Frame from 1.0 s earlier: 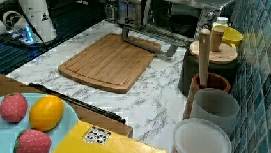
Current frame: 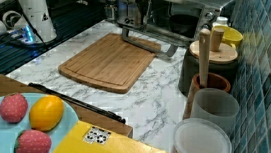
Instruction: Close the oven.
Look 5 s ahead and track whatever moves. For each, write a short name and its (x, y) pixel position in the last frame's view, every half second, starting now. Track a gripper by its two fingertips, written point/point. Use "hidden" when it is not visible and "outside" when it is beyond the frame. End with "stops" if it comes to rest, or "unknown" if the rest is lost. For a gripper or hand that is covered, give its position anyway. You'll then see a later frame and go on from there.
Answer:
robot gripper: outside outside (138, 38)/(140, 35) (136, 40)/(139, 38) (135, 45)/(137, 43) (136, 45)/(138, 43) (139, 42)/(141, 40) (141, 40)/(144, 38) (142, 42)/(144, 40) (142, 41)/(145, 39) (143, 37)/(146, 35)

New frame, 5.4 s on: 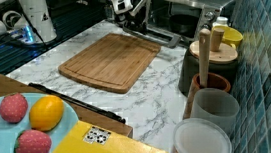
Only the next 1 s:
glass toaster oven door: (158, 33) (164, 27) (170, 20)

